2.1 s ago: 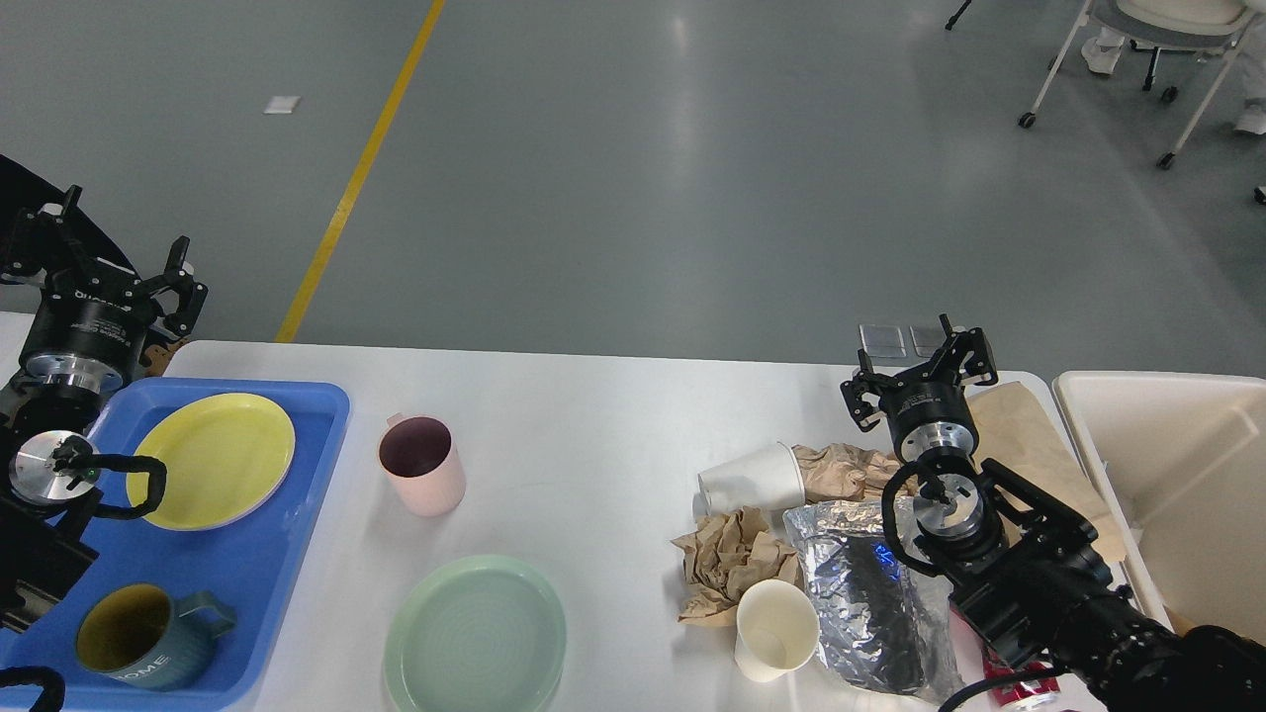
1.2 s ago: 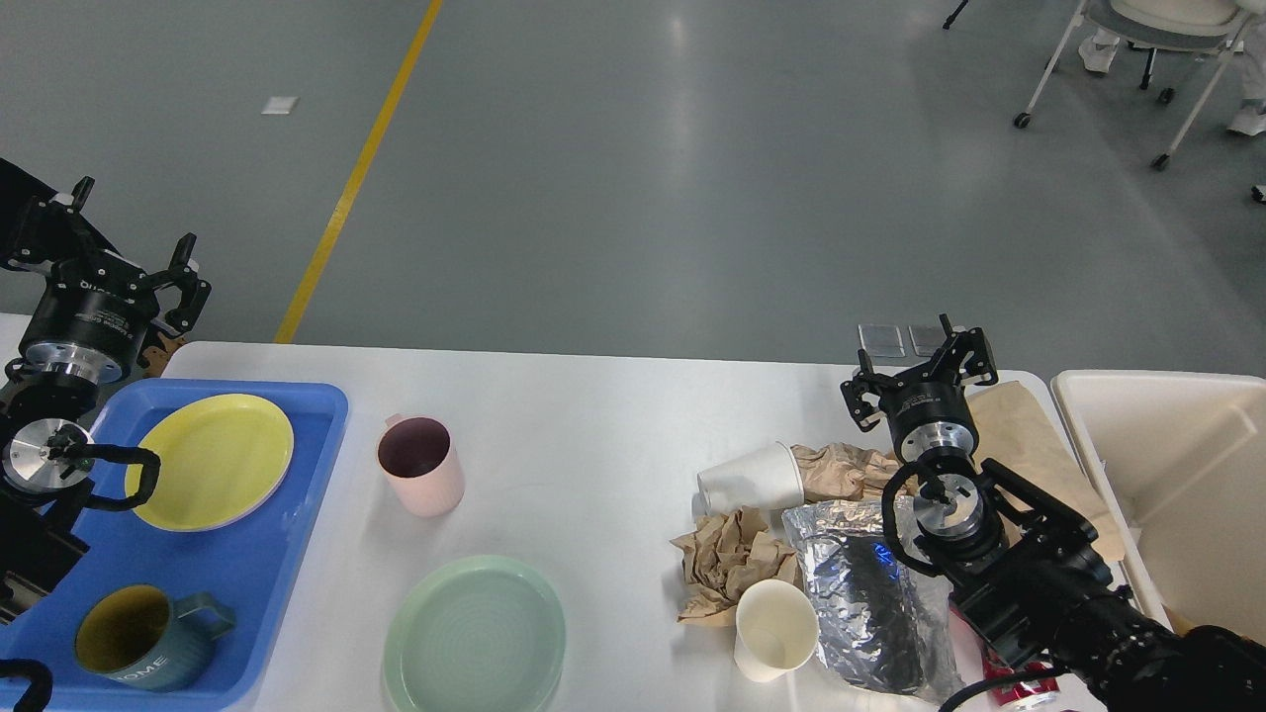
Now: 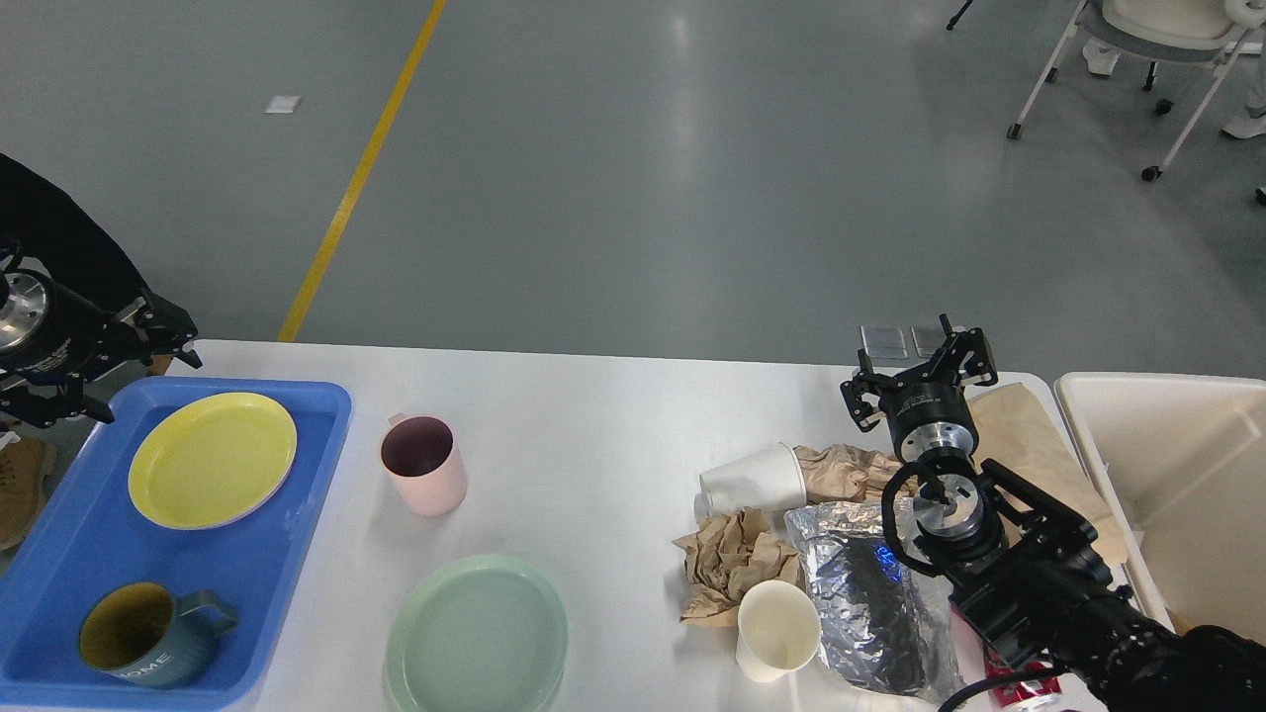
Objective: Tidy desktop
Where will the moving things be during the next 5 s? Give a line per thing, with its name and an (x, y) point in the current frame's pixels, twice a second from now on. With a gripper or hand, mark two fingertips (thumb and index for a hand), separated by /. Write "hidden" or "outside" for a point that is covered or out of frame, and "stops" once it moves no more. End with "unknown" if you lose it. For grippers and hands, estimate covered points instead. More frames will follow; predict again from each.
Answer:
pink mug: (421, 465) (421, 465) (421, 465) (421, 465) (421, 465) (421, 465) (421, 465) (420, 473) (405, 482) (393, 474) (368, 466)
robot's left gripper: (185, 359)/(103, 408) (228, 350)/(126, 351) (321, 376)/(229, 367) (389, 447)/(306, 438) (373, 461)/(290, 454) (371, 445)/(287, 439) (386, 458)/(308, 455) (377, 464)/(326, 463) (345, 479)/(345, 479) (343, 477)/(343, 477) (310, 397)/(310, 397)

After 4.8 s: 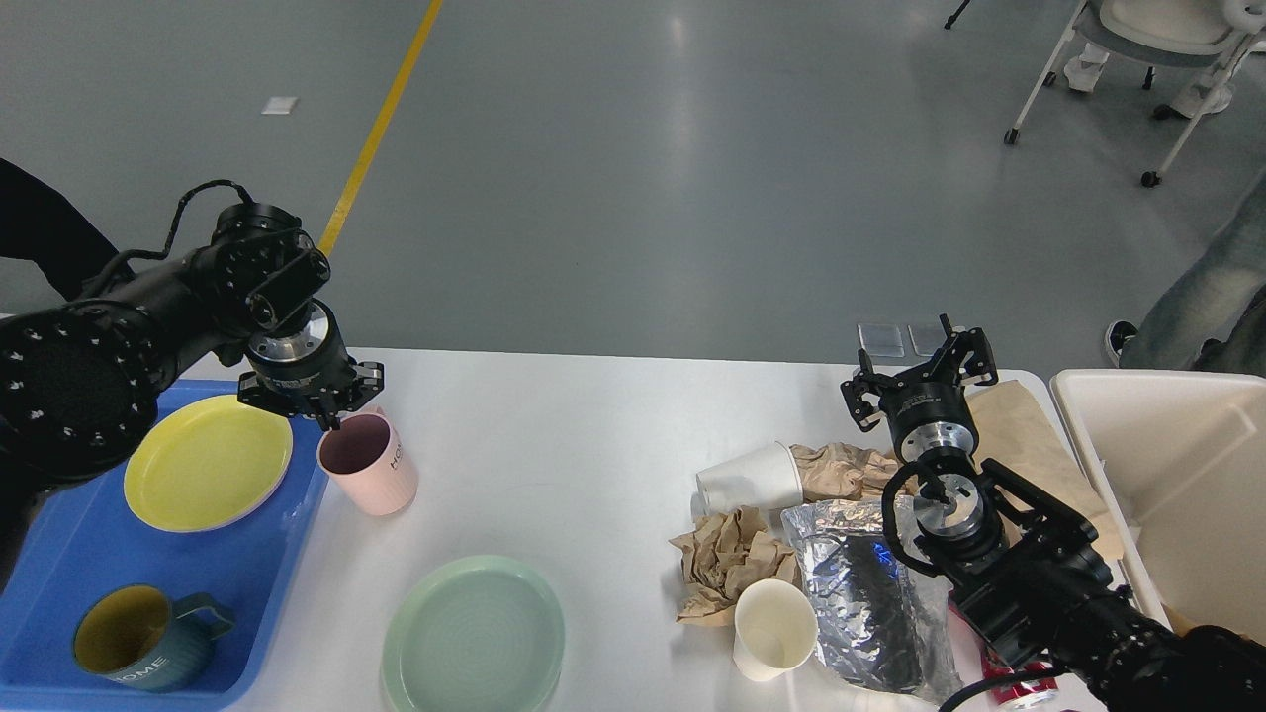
pink mug: (368, 465) (370, 468) (370, 469) (370, 462) (368, 466) (368, 460) (316, 408) (134, 443) (46, 540) (59, 585) (65, 594)
robot's left gripper: (329, 422)/(329, 422) (317, 406)/(291, 410) (327, 433)/(252, 447) (336, 423)/(266, 441) (341, 442)/(306, 451) (325, 471)/(325, 471) (301, 412)/(301, 412) (80, 444)/(80, 444) outside (12, 608)/(12, 608) (33, 606)/outside

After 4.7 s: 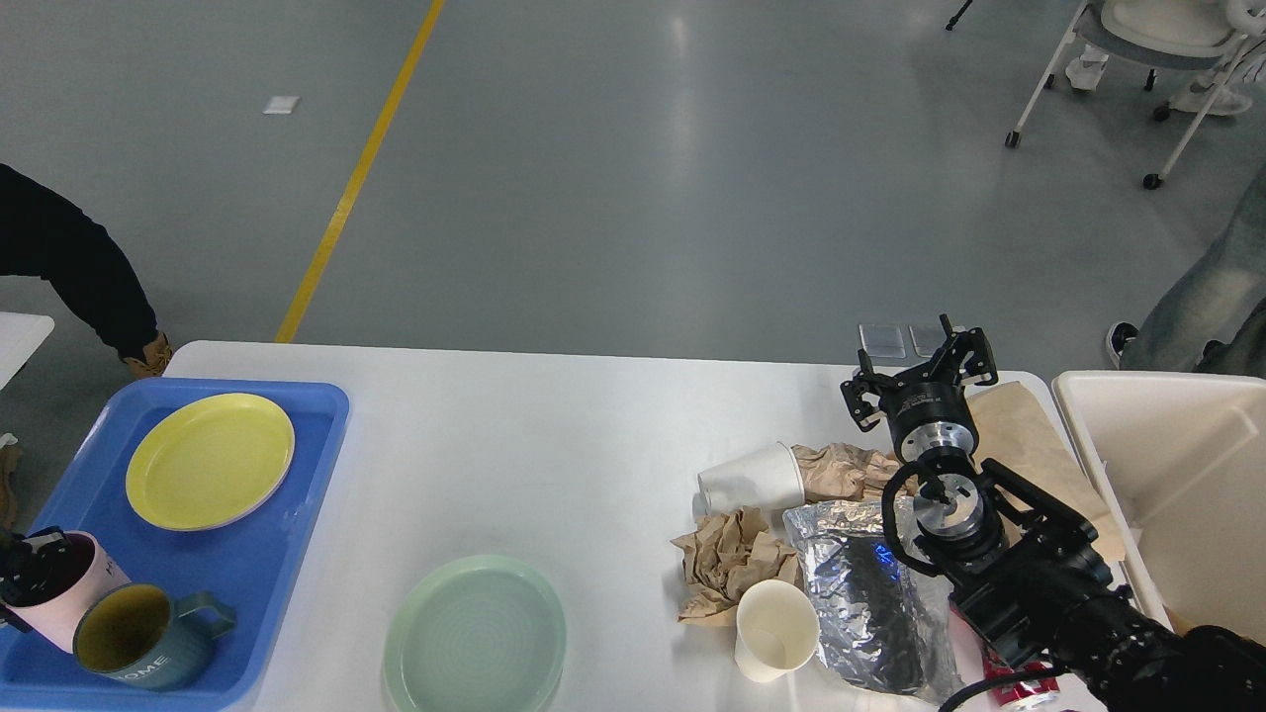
pale green plate: (477, 639) (477, 639) (477, 639) (477, 639) (477, 639) (477, 639) (477, 639) (477, 639) (476, 637) (471, 625) (381, 510)
robot's left gripper: (21, 618)/(14, 622) (61, 596)/outside (62, 590)/outside (108, 444)/outside (286, 447)/(188, 433) (392, 489)/(311, 483) (439, 556)/(359, 555) (422, 594)/(357, 597) (388, 626)/(387, 626) (386, 630)/(386, 630) (294, 511)/(294, 511)

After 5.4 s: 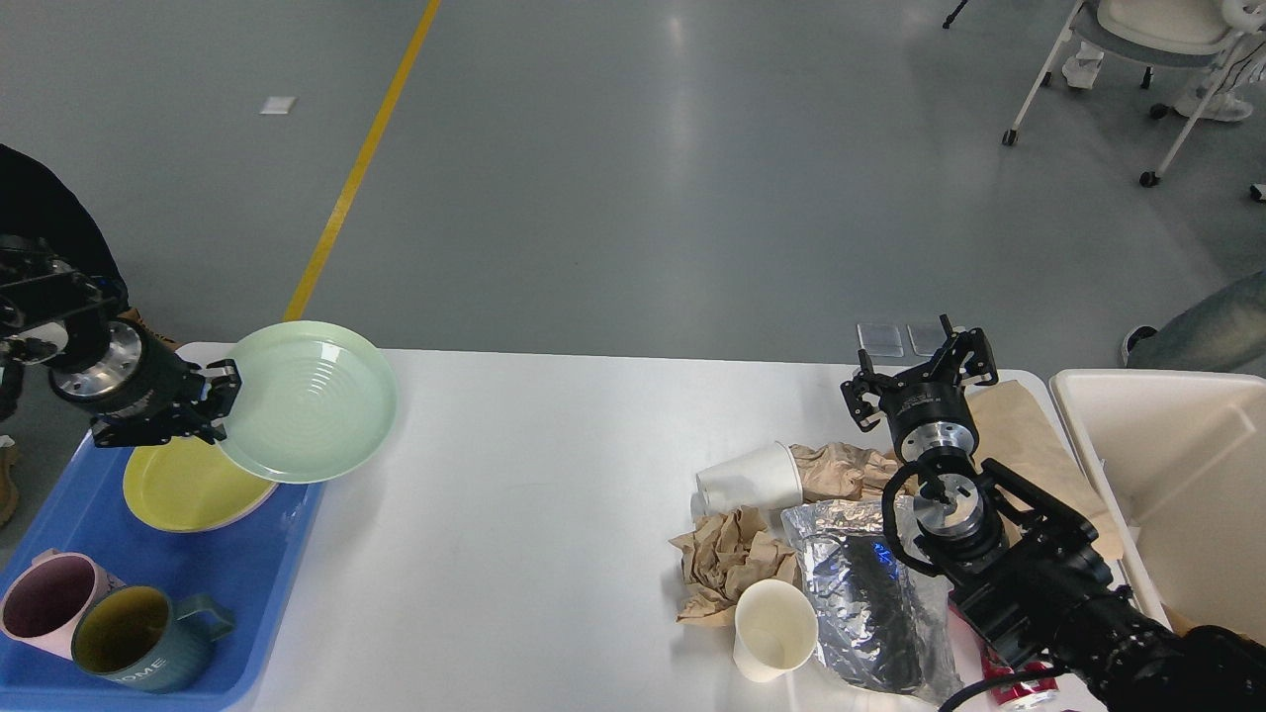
pale green plate: (303, 401) (211, 395) (191, 432) (201, 448) (214, 461) stops
robot's left gripper: (221, 433)/(221, 433) (108, 427)/(108, 427) (82, 472)/(82, 472) (112, 488)/(109, 491) (140, 450)/(64, 497) (142, 378)/(75, 433) (147, 256)/(155, 327) (138, 216)/(191, 281) (115, 215)/(180, 277) (97, 178)/(168, 241) (133, 189)/(200, 251)

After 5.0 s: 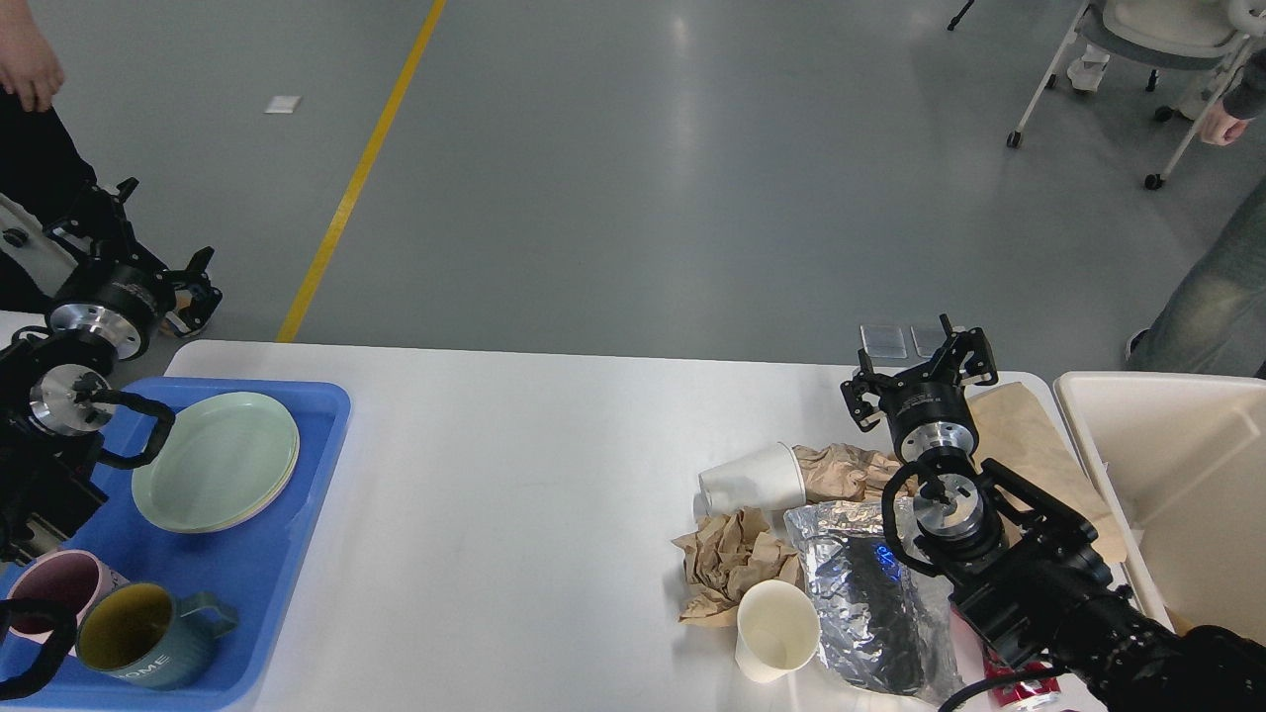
human hand on the left: (59, 83)/(45, 107) (40, 93)/(28, 113) outside (200, 168)/(188, 186) outside outside outside outside outside outside outside
robot's left gripper: (125, 188)/(192, 250) (142, 205)/(214, 257) (182, 241)/(252, 288) stops
robot's right gripper: (943, 317)/(869, 349) (943, 317)/(869, 349) (943, 317)/(869, 349) (943, 317)/(869, 349) (943, 317)/(869, 349) (943, 317)/(870, 349) (943, 317)/(870, 349) (942, 316)/(869, 348) (969, 309)/(896, 342) (1001, 300)/(925, 333) (1042, 293)/(963, 327)

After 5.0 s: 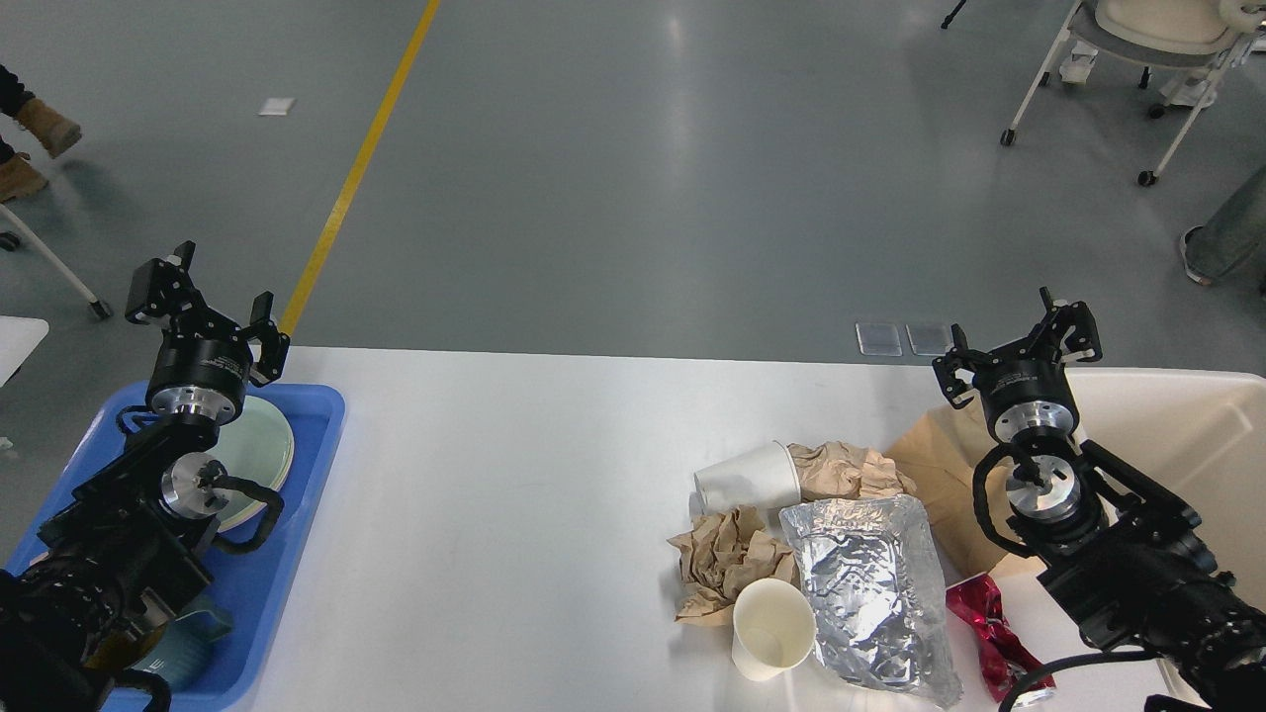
flat brown paper bag: (1007, 485) (1007, 485) (1007, 485) (1007, 485) (1007, 485) (1007, 485) (1006, 484) (1002, 475) (1003, 435) (1024, 287) (991, 184)
robot's right gripper: (1042, 288)/(963, 321) (1086, 243)/(1001, 280) (904, 193)/(889, 264) (919, 289)/(975, 341) (895, 353)/(975, 383) (893, 314)/(984, 338) (946, 458)/(1031, 466) (964, 468)/(1000, 470) (997, 442)/(997, 442) (1037, 280)/(1037, 280) (1046, 158)/(1046, 158)

